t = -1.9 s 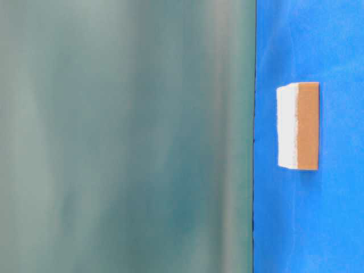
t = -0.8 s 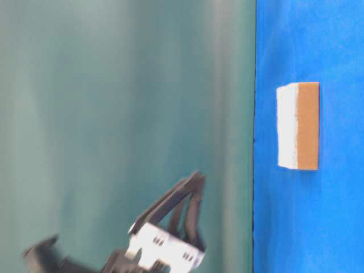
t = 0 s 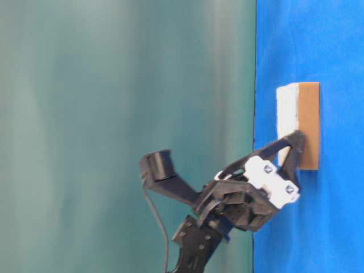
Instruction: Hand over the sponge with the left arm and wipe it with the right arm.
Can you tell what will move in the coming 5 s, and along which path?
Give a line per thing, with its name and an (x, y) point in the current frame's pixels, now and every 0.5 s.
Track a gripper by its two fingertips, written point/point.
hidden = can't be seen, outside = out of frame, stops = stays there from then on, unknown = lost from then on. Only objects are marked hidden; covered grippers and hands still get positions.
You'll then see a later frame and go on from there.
orange and white sponge: (298, 126) (299, 126) (248, 130) (212, 121) (206, 118) (208, 119) (209, 119) (216, 122) (221, 119) (216, 106) (227, 105)
left gripper: (301, 133)/(289, 137) (316, 130)/(309, 133) (260, 136)/(255, 137) (227, 130)/(229, 134) (222, 128)/(225, 133) (224, 129)/(226, 134) (225, 130)/(227, 134) (226, 131)/(229, 135) (222, 128)/(220, 132) (200, 169)/(195, 170) (184, 211)/(178, 208)
right gripper: outside outside outside outside (114, 3)/(110, 2) (146, 61)/(141, 60) (188, 99)/(182, 99) (221, 113)/(213, 110) (223, 107)/(220, 105) (216, 94)/(216, 93) (226, 93)/(224, 92)

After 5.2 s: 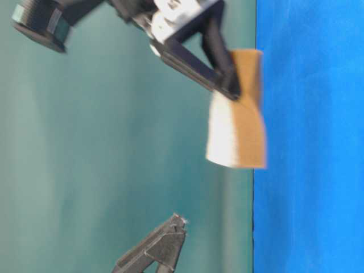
orange and white sponge: (237, 109) (321, 130) (335, 134) (305, 127) (339, 139) (353, 141) (344, 134) (335, 127) (356, 133) (339, 125) (325, 122)
right gripper: (236, 97)/(233, 96) (323, 118)/(318, 116) (337, 124)/(331, 122) (305, 120)/(302, 118) (343, 124)/(338, 122) (358, 123)/(352, 121) (350, 119)/(344, 117) (342, 115)/(335, 113) outside (342, 115)/(336, 113) (330, 112)/(321, 110)

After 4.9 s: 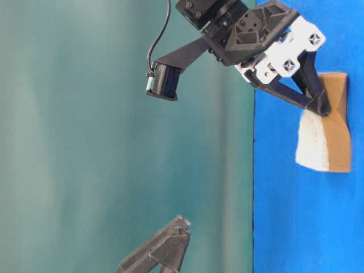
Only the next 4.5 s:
orange and white sponge: (324, 122) (328, 119) (330, 119) stops
right gripper: (326, 113)/(321, 111) (343, 108)/(321, 106) (313, 102)/(291, 101) (239, 92)/(225, 94) (215, 87)/(206, 90) (148, 18)/(143, 18) outside outside outside outside

